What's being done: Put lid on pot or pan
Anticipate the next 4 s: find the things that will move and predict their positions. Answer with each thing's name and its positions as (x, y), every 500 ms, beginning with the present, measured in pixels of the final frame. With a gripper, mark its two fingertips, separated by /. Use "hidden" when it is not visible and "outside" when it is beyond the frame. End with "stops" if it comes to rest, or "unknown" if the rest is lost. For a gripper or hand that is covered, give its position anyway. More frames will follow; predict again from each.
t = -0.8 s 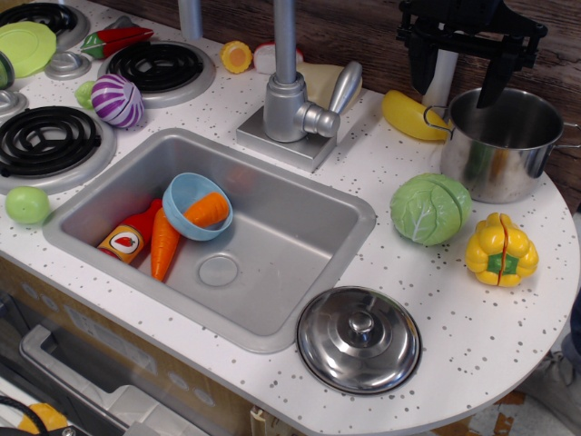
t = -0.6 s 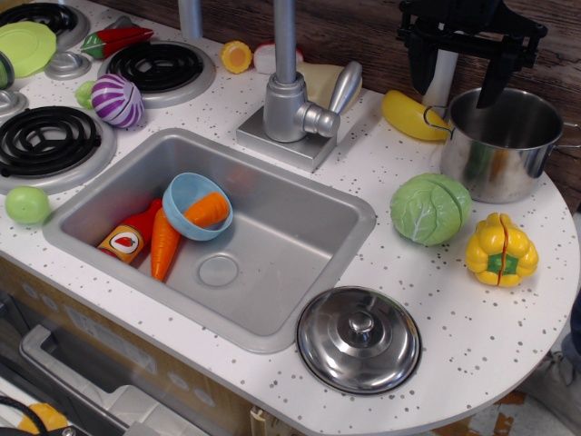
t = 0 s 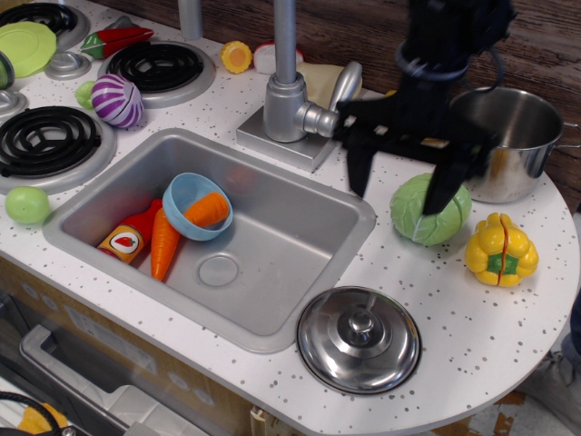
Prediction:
steel pot lid: (359, 340) (359, 340) (359, 340) (359, 340) (362, 340) (362, 332) (452, 215) (522, 127) (530, 85)
black robot gripper: (359, 196)/(428, 214) (330, 277)/(401, 293) (329, 304)/(397, 321) (327, 332)/(393, 349) (343, 341)/(380, 351) (350, 335)/(373, 341) (435, 219)/(462, 224) (507, 124)/(535, 130) (520, 75)/(545, 82)

